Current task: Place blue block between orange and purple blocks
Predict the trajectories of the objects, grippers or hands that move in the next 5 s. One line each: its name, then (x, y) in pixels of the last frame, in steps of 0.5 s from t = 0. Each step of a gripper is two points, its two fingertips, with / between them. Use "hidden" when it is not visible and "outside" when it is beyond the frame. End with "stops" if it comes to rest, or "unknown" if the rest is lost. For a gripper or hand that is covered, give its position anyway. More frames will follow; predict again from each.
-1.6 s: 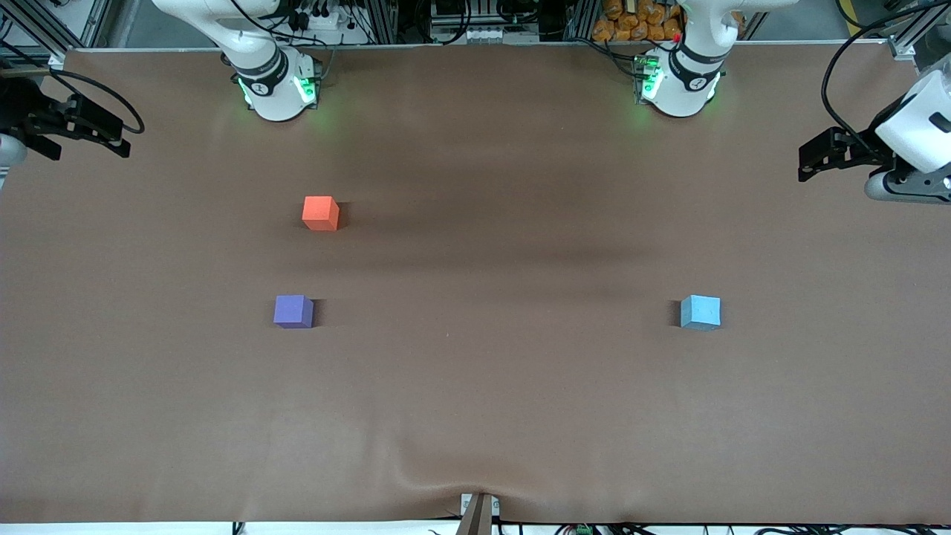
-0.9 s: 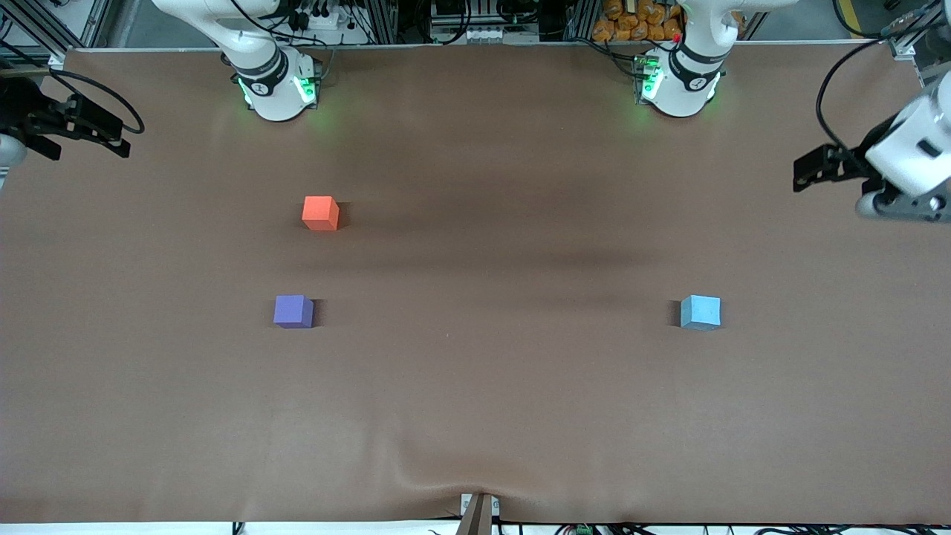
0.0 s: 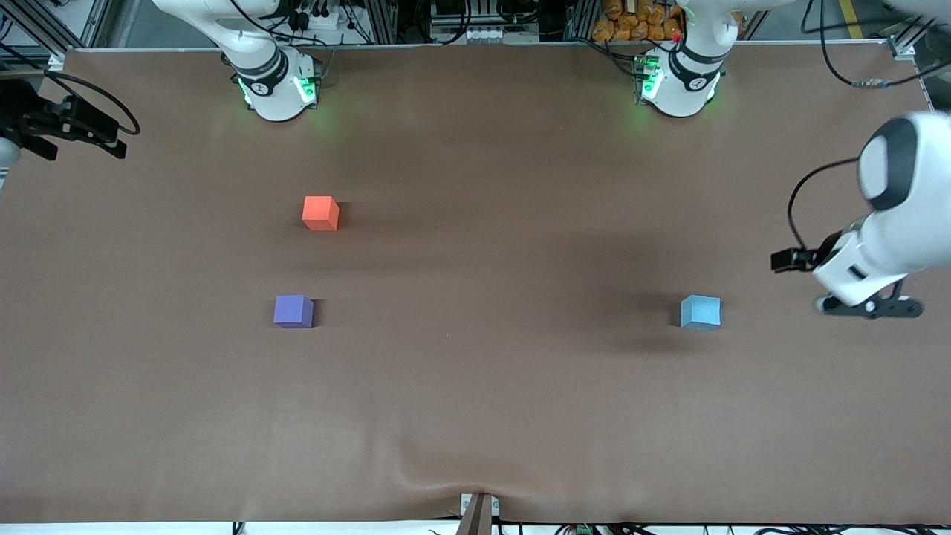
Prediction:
robot's left gripper: (778, 269)/(831, 270) (767, 290)/(813, 290) (737, 295)/(782, 296) (692, 307)/(734, 311) (683, 308)/(723, 313) (688, 314)/(713, 317) (643, 290)/(670, 293) (526, 251)/(552, 251) (479, 244)/(502, 243) (477, 258)/(517, 254) (602, 290)/(653, 283)
robot's right gripper: (58, 154)/(122, 152) (58, 154)/(122, 152) (58, 154)/(122, 152) (57, 154)/(121, 152) (56, 154)/(121, 152) (56, 154)/(120, 152) (56, 154)/(120, 152) (56, 154)/(120, 152) (56, 154)/(120, 152) (58, 160)/(121, 158) (94, 191)/(151, 189)

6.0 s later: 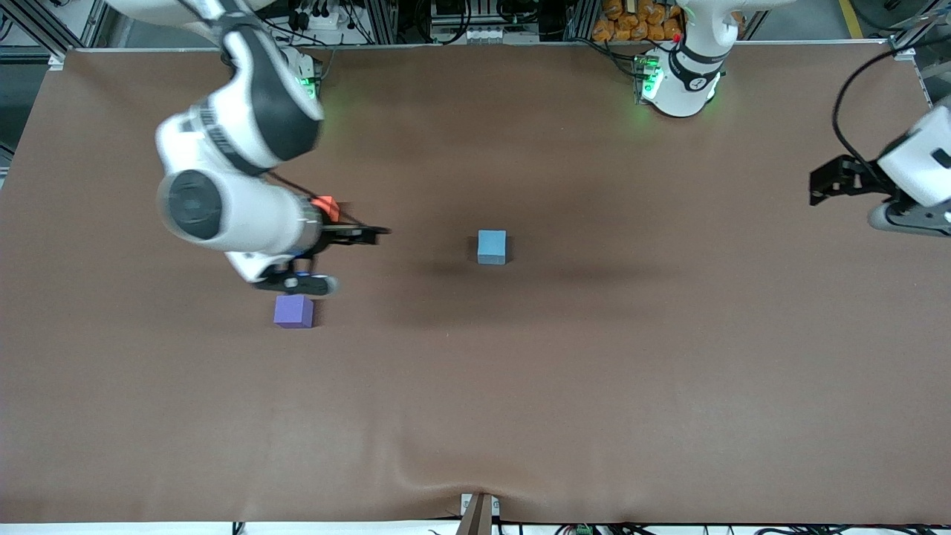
light blue block: (492, 247) (492, 247) (492, 247) (492, 247) (480, 250) (441, 256) (382, 261) (324, 266) (305, 264) stops
robot's left gripper: (813, 200)/(880, 208) (808, 177)/(875, 182) (810, 171)/(877, 175) (813, 171)/(880, 175) (811, 173)/(878, 177) (810, 173)/(877, 178) (810, 174)/(876, 178) (808, 174)/(875, 179) stops
robot's right gripper: (326, 235)/(373, 238) (428, 251)/(469, 253) (460, 254)/(498, 254) (470, 251)/(508, 252) (475, 252)/(499, 253) (385, 264)/(413, 268) (288, 280)/(314, 282) (286, 277)/(310, 277) (291, 270)/(314, 270) (293, 268)/(315, 269) (269, 261)/(308, 262)

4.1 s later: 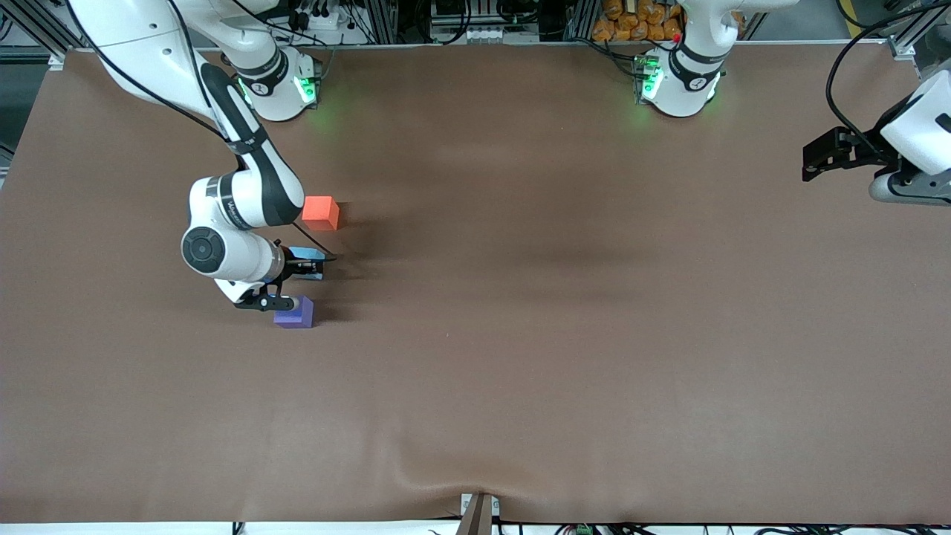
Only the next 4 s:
robot's right gripper: (292, 269)/(314, 269) (292, 268)/(315, 269) (249, 257)/(291, 258) (160, 251)/(217, 247) (92, 207)/(156, 201) (39, 167)/(107, 167) (52, 159)/(118, 160) (43, 171)/(110, 172) (46, 173)/(113, 171)

